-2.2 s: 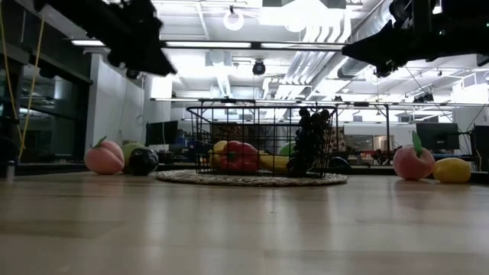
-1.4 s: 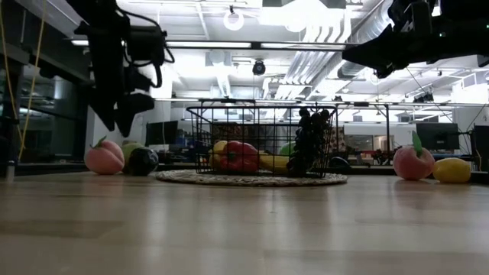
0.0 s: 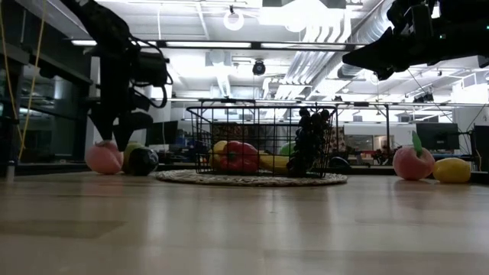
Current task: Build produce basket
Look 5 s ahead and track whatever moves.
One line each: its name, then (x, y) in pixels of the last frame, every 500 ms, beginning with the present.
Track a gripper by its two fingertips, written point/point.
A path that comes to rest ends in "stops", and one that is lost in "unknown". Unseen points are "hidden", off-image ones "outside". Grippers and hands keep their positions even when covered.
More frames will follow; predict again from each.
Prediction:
pink peach: (104, 157) (103, 157) (103, 156) (119, 132) (166, 86) (211, 49) (220, 27) (225, 36) (250, 99) (266, 139) (267, 141)
robot's left gripper: (109, 147)/(121, 153) (107, 149)/(118, 154) (108, 149)/(116, 154) (116, 125)/(125, 126) (162, 62)/(169, 55) (206, 52)/(209, 43) (205, 23)/(203, 11) (200, 1)/outside (216, 20)/(221, 13) (254, 88)/(261, 85) (214, 15)/(214, 4)

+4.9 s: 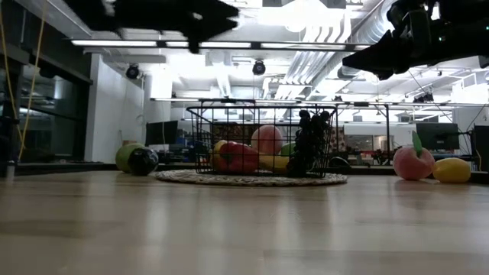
pink peach: (267, 141) (267, 141) (267, 141) (267, 141) (267, 141) (267, 141) (267, 141) (260, 141) stops
robot's left gripper: (238, 23)/(239, 14) (168, 13)/(163, 1) (165, 18)/(161, 6) stops
robot's right gripper: (342, 62)/(342, 62) (342, 55)/(342, 55) (341, 51)/(341, 51) (341, 50)/(341, 50) (363, 62)/(371, 70) (432, 120)/(451, 117) (428, 138)/(446, 132) (449, 163)/(460, 153) (445, 168)/(456, 156) (434, 169)/(446, 157) (445, 175)/(455, 165)

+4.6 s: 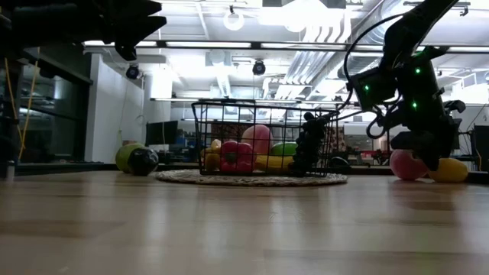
yellow lemon: (448, 170) (448, 169) (449, 168) (426, 146) (388, 110) (350, 73) (323, 35) (317, 24) (316, 33) (298, 69) (276, 109)
robot's right gripper: (436, 169)/(447, 157) (446, 175)/(455, 165) (444, 168)/(452, 160) (444, 163)/(447, 159) (435, 135)/(438, 132) (369, 72)/(372, 74) (331, 23)/(331, 28) (331, 20)/(330, 25) (331, 22)/(329, 27) (298, 72)/(300, 74) (278, 105)/(281, 108)

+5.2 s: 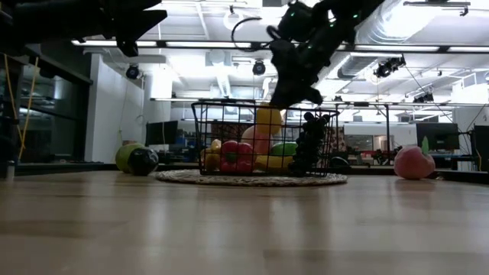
yellow lemon: (268, 120) (271, 135) (273, 151) (274, 158) (273, 160) stops
robot's left gripper: (166, 11)/outside (166, 12)/outside (166, 12)/outside (166, 12)/outside (167, 15)/(162, 3) (167, 17)/(162, 5) (167, 17)/(162, 5) (170, 36)/(168, 26) (146, 105)/(158, 105) (143, 140)/(159, 142) (141, 156)/(157, 160)
robot's right gripper: (273, 106)/(276, 109) (275, 127)/(279, 130) (276, 128)/(281, 132) (278, 119)/(288, 128) (321, 91)/(325, 97) (317, 38)/(316, 50) (319, 41)/(317, 51) (319, 42)/(317, 52) (319, 43)/(317, 53) (318, 48)/(317, 57) (318, 50)/(317, 60)

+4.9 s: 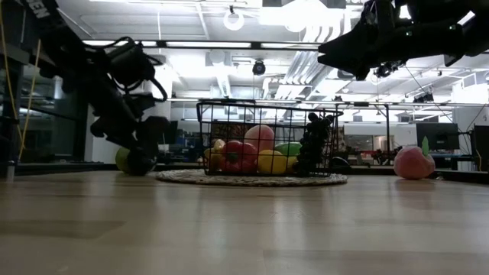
dark purple eggplant: (141, 161) (136, 162) (136, 161) (153, 83) (165, 11) (157, 8) (160, 15) (209, 61) (234, 107) (240, 129) (242, 136)
robot's left gripper: (144, 152)/(159, 155) (140, 159)/(155, 163) (141, 159)/(153, 163) (174, 97)/(183, 94) outside outside outside (215, 50)/(224, 46) (241, 108)/(252, 107) (241, 112)/(255, 111) (234, 57)/(245, 46)

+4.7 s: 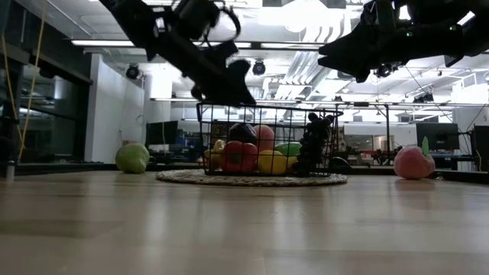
robot's left gripper: (241, 105)/(255, 104) (215, 25)/(220, 7) (165, 28)/(164, 9) (165, 31)/(164, 13) stops
robot's right gripper: (319, 52)/(318, 62) (319, 53)/(318, 63) (319, 53)/(318, 63) (319, 53)/(318, 63) (337, 33)/(331, 52) outside outside outside outside outside outside

